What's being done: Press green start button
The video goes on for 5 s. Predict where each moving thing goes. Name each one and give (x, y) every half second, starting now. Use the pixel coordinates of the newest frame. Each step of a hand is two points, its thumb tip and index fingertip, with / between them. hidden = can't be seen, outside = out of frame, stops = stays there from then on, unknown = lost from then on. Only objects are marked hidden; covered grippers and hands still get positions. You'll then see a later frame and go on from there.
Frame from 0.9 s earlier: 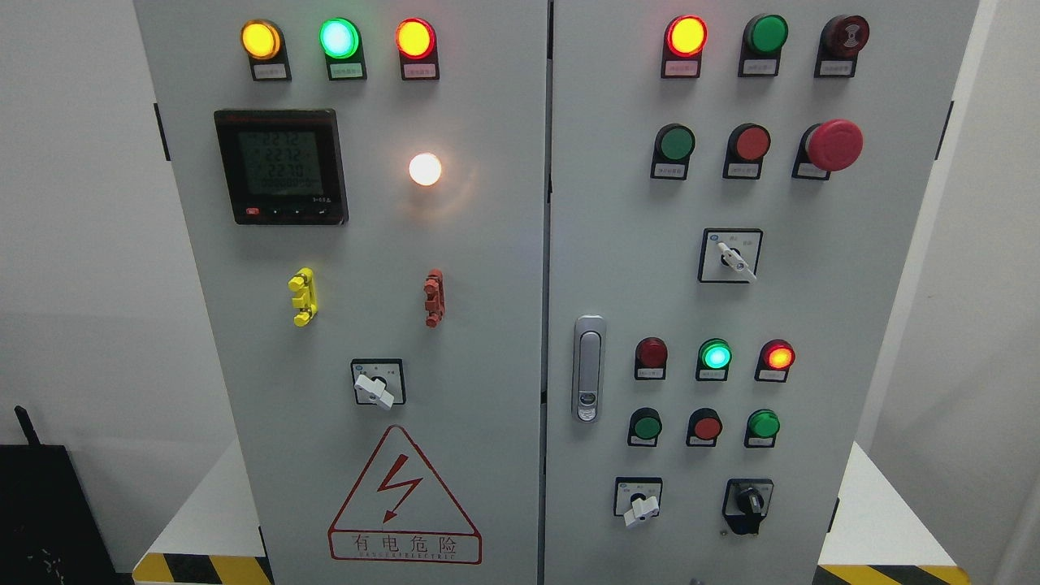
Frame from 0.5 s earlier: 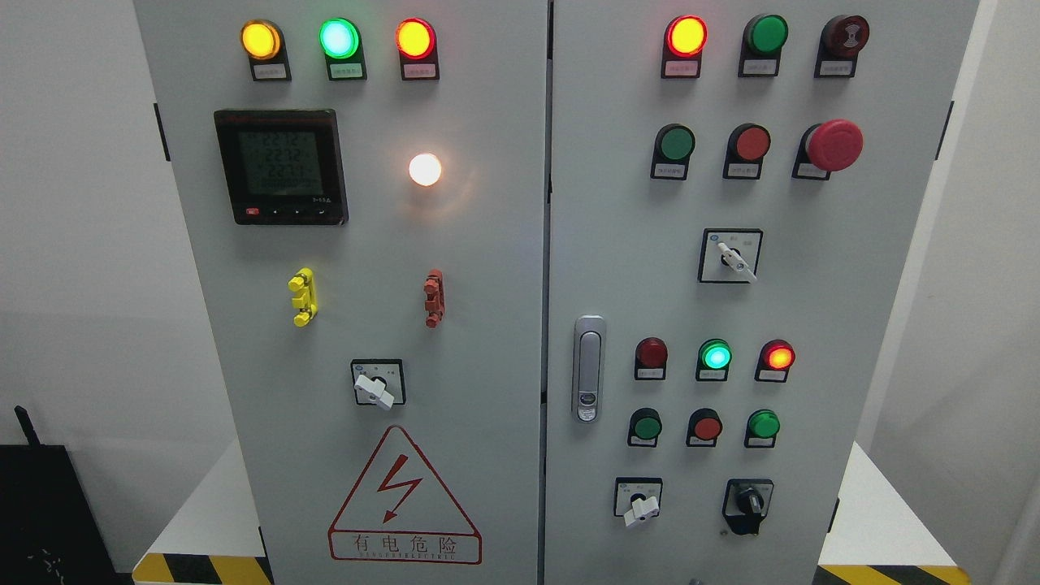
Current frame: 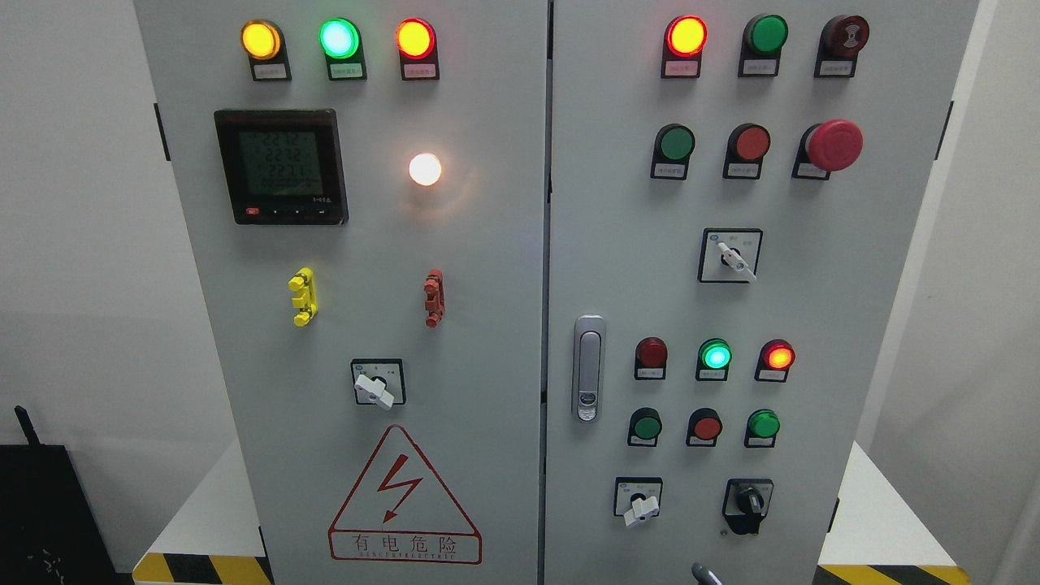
five-fingered robot hand: (663, 583)/(695, 567) (663, 583)/(702, 526) (652, 583)/(694, 505) (641, 579)/(685, 483) (631, 564)/(676, 458) (621, 549)/(666, 434) (613, 544)/(658, 433) (605, 538)/(650, 431) (601, 528)/(644, 424) (600, 531)/(642, 429) (609, 539)/(651, 437)

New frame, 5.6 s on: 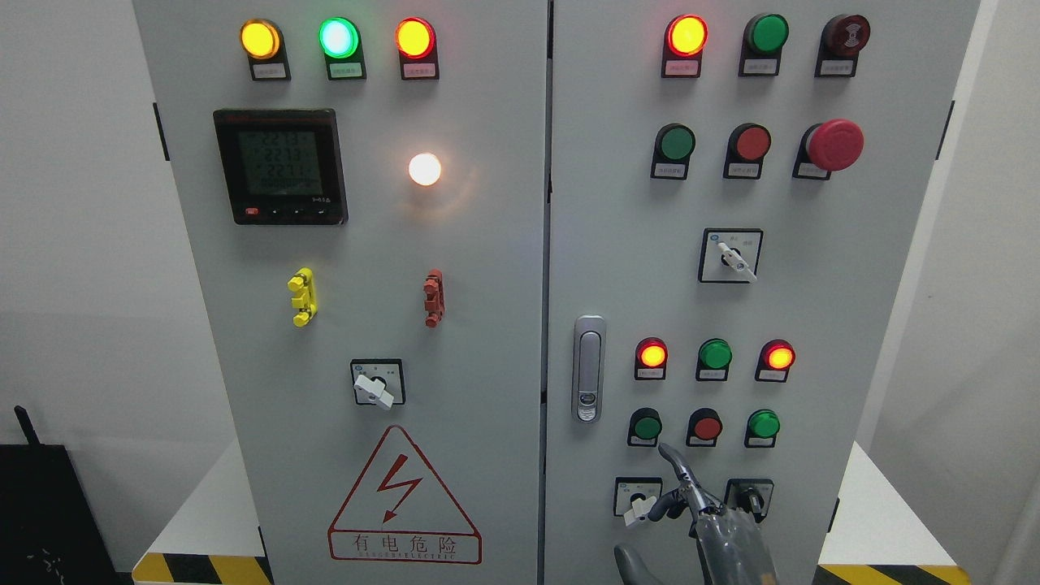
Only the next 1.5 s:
five-fingered robot hand: (619, 549)/(661, 447) (628, 561)/(669, 467) (638, 573)/(678, 488) (647, 583)/(686, 509)

